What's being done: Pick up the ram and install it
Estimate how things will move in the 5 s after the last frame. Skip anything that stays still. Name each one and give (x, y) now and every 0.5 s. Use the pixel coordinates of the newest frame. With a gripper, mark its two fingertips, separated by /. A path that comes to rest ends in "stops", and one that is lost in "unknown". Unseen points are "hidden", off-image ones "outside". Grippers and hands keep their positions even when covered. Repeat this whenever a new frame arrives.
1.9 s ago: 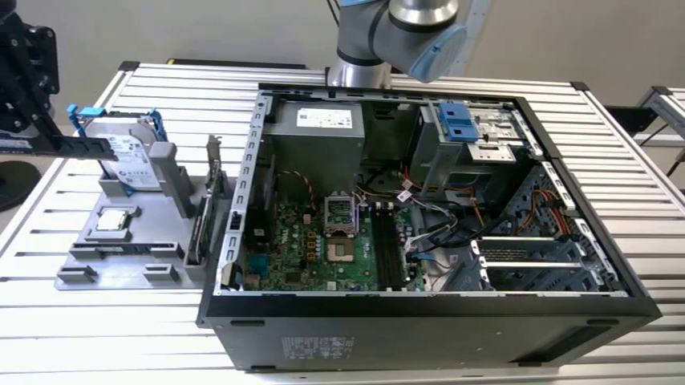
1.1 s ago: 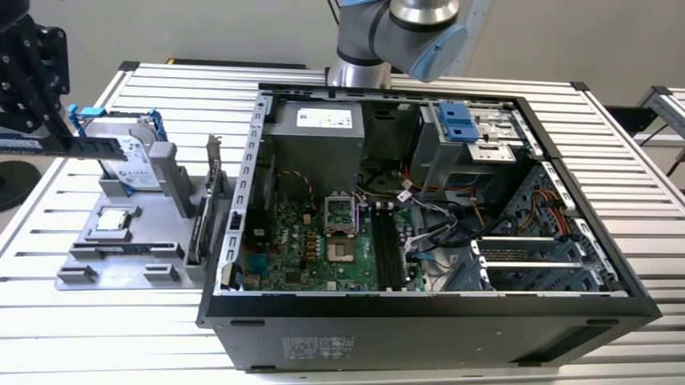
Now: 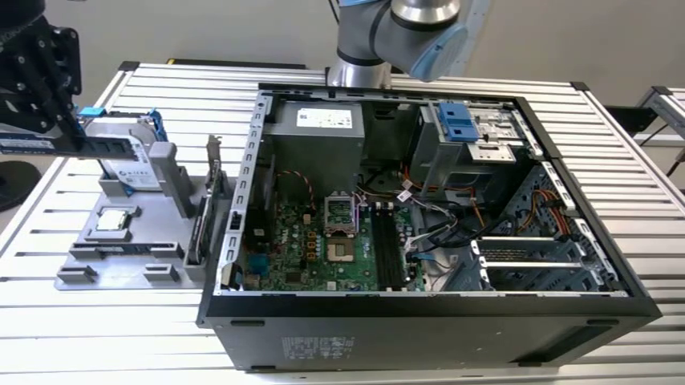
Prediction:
RAM stick: (61, 145) (66, 145) (71, 145) (76, 145) (80, 146) (84, 146) (88, 147) (92, 147) (96, 147) (100, 147) (102, 147)
gripper: (73, 147)/(73, 147) (78, 147)/(78, 147) (84, 147)/(84, 147) (88, 147)/(88, 147) (92, 147)/(92, 147) (96, 147)/(96, 147) (100, 147)/(100, 147) (104, 148)/(104, 148) (108, 148)/(108, 148) stops

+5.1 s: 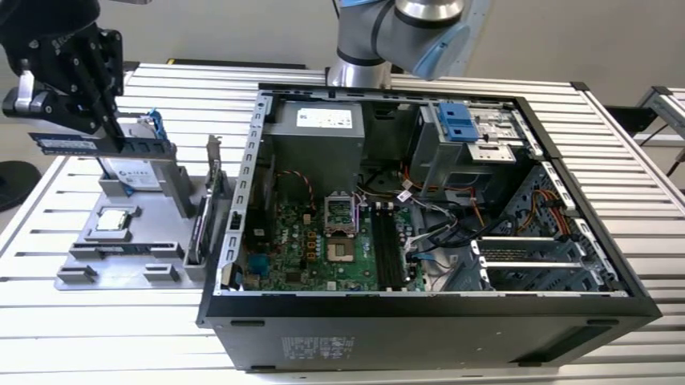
RAM stick: (103, 147) (107, 147) (110, 147) (114, 147) (117, 147) (119, 147) (121, 147) (123, 147) stops
gripper: (113, 148)/(113, 148) (118, 148)/(118, 148) (122, 148)/(122, 148) (125, 148)/(125, 148) (127, 148)/(127, 148) (129, 148)/(129, 148) (131, 148)/(131, 148) (133, 148)/(133, 148) stops

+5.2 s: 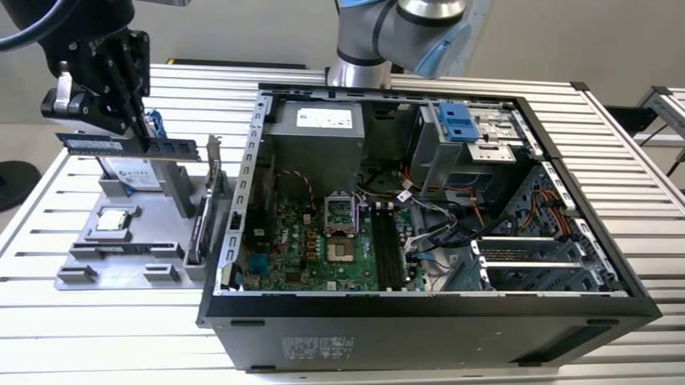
RAM stick: (128, 148) (130, 148) (132, 148) (134, 148) (136, 148) (138, 148) (142, 148) (145, 148) (147, 148) (150, 148) (154, 148)
gripper: (139, 148)/(139, 148) (141, 148)/(141, 148) (142, 148)/(142, 148) (144, 148)/(144, 148) (146, 148)/(146, 148) (148, 148)/(148, 148) (152, 148)/(152, 148) (156, 148)/(156, 148) (158, 149)/(158, 149) (161, 149)/(161, 149) (166, 149)/(166, 149)

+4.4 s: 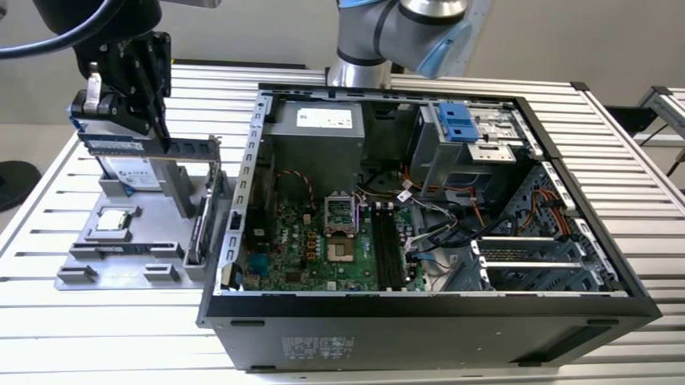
RAM stick: (149, 148) (153, 148) (157, 148) (163, 148) (167, 148) (171, 149) (174, 149) (177, 149) (180, 149) (183, 149) (186, 149)
gripper: (160, 149)/(160, 149) (165, 149)/(165, 149) (170, 149)/(170, 149) (174, 149)/(174, 149) (179, 149)/(179, 149) (182, 149)/(182, 149) (186, 149)/(186, 149) (189, 149)/(189, 149) (192, 149)/(192, 149) (195, 149)/(195, 149) (198, 149)/(198, 149)

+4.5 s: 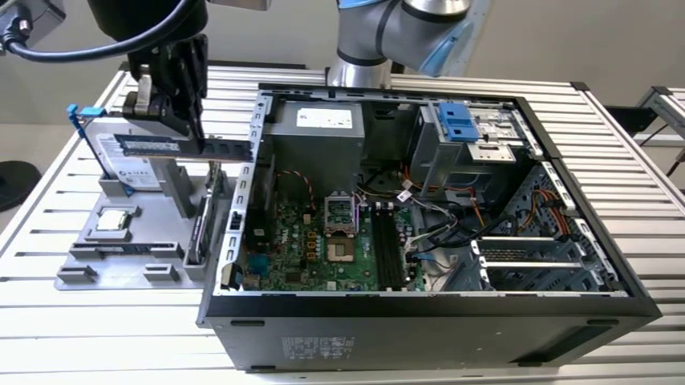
RAM stick: (183, 149) (186, 149) (189, 149) (192, 149) (195, 149) (197, 149) (200, 149) (204, 149) (207, 149) (210, 149) (214, 149)
gripper: (195, 149)/(195, 149) (198, 149)/(198, 149) (201, 149)/(201, 149) (204, 149)/(204, 149) (206, 149)/(206, 149) (209, 149)/(209, 149) (213, 149)/(213, 149) (217, 150)/(217, 150) (220, 150)/(220, 150) (224, 150)/(224, 150) (226, 150)/(226, 150)

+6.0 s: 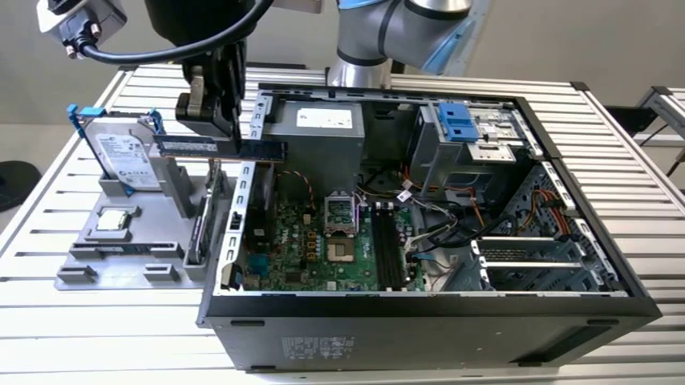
RAM stick: (221, 149) (224, 149) (227, 149) (231, 149) (235, 149) (239, 149) (243, 149) (247, 149) (250, 149) (254, 149) (256, 149)
gripper: (232, 150)/(232, 150) (235, 150)/(235, 150) (238, 150)/(238, 150) (242, 150)/(242, 150) (246, 150)/(246, 150) (250, 150)/(250, 150) (254, 150)/(254, 150) (257, 150)/(257, 150) (261, 150)/(261, 150) (264, 150)/(264, 150) (269, 150)/(269, 150)

